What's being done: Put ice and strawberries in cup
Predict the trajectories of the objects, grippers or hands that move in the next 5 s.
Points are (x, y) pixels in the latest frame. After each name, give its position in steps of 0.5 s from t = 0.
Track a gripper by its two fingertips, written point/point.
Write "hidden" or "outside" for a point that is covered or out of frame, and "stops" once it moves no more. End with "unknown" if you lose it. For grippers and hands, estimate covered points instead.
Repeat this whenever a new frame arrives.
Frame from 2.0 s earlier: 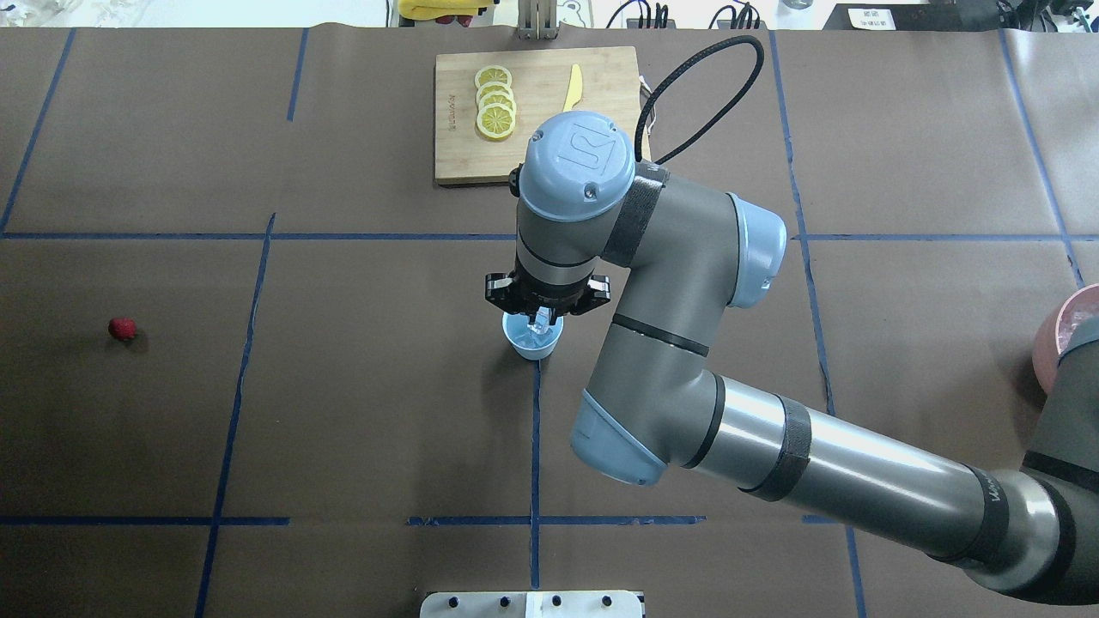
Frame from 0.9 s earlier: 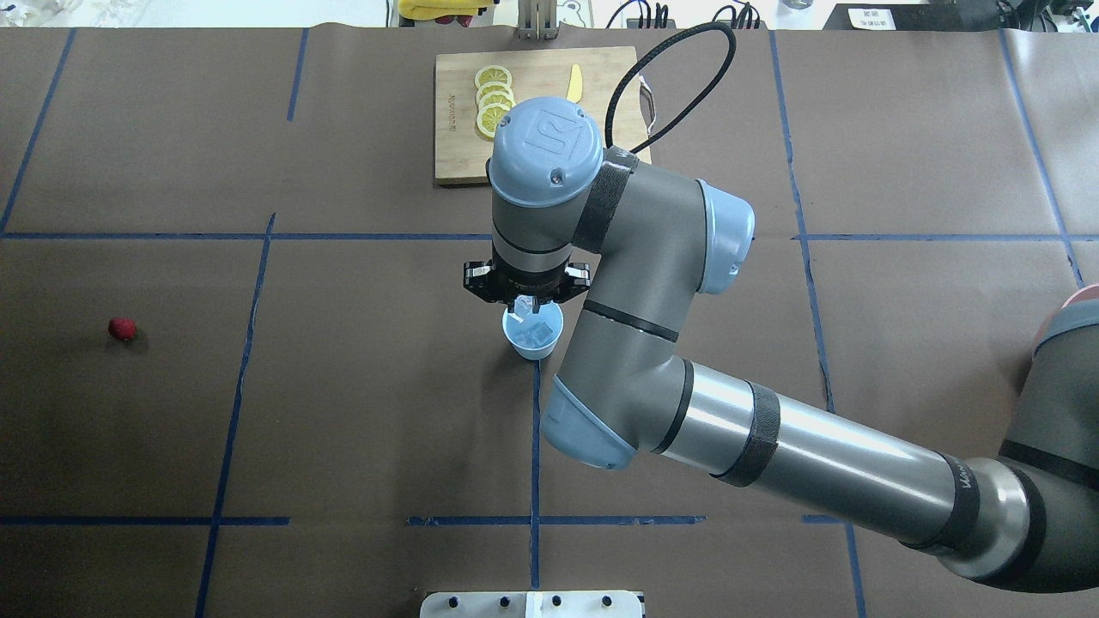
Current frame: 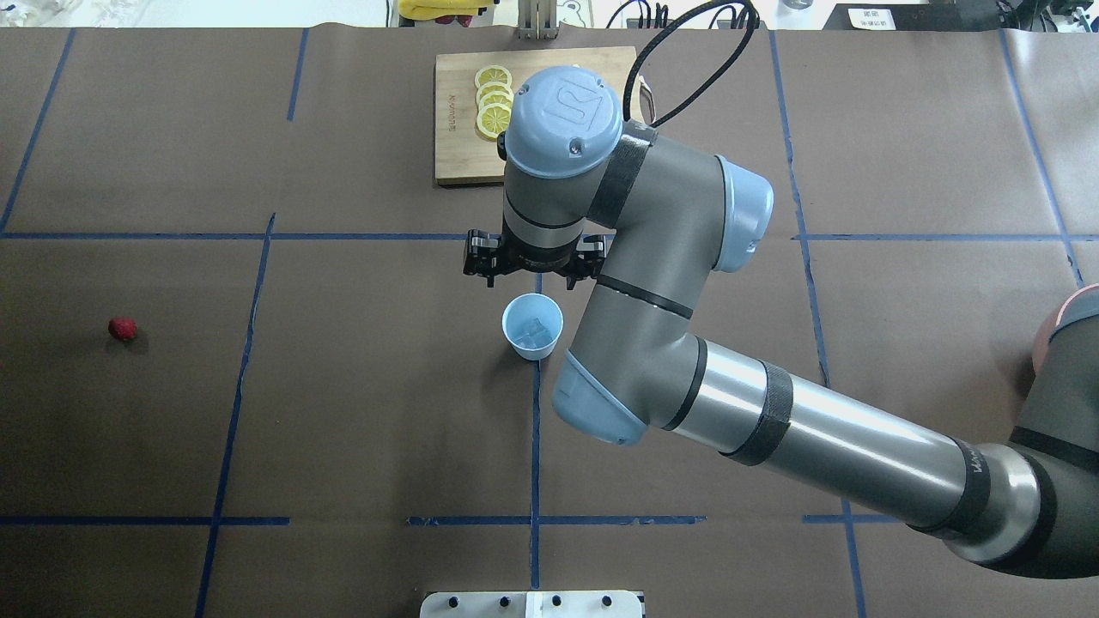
red strawberry: (122, 328) (122, 328) (122, 328) (122, 328) (122, 328) (122, 328) (122, 328) (122, 328) (146, 305) (173, 280) (315, 280)
left gripper: outside outside (12, 273)/(75, 277) (50, 312)/(118, 315) (81, 321)/(147, 323) (92, 324)/(156, 326) (100, 326)/(149, 327) (112, 328)/(137, 329) (137, 306)/(159, 306) (163, 282)/(185, 280) (304, 283)/(327, 278)
right gripper: (489, 282)/(570, 285) (609, 229)/(691, 231) (739, 198)/(821, 197) (799, 199)/(880, 196) (800, 199)/(882, 196) (800, 200)/(883, 197) (800, 201)/(883, 197) (800, 201)/(883, 197) (810, 206)/(893, 203) (822, 211)/(904, 209) (849, 217)/(932, 213)

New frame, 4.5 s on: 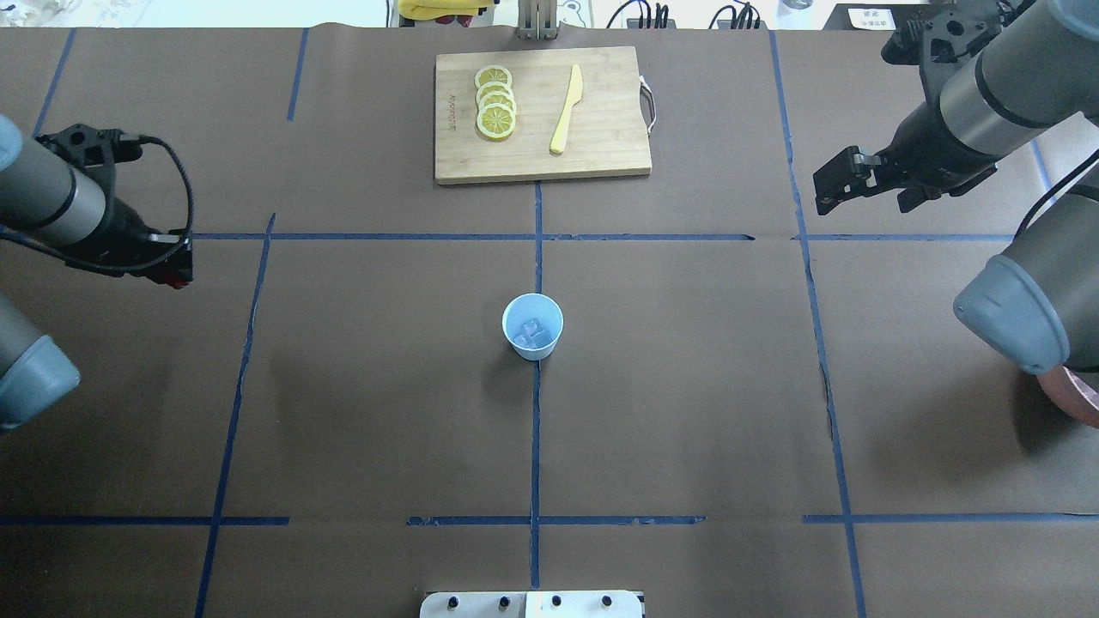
red strawberry: (175, 278) (328, 280) (480, 282) (520, 283) (531, 302) (544, 332) stops
left gripper: (165, 280)/(187, 278) (317, 283)/(340, 278) (468, 287)/(492, 278) (508, 288)/(532, 278) (508, 298)/(544, 286) (491, 307)/(563, 281) (397, 278)/(477, 264) (259, 232)/(341, 234) (65, 163)/(146, 179) outside outside
right gripper: (822, 211)/(905, 209) (851, 217)/(934, 214) (879, 223)/(963, 218) (883, 223)/(965, 220) (883, 223)/(966, 219) (885, 220)/(969, 217) (975, 223)/(1037, 218) (1056, 227)/(1097, 220) outside outside outside

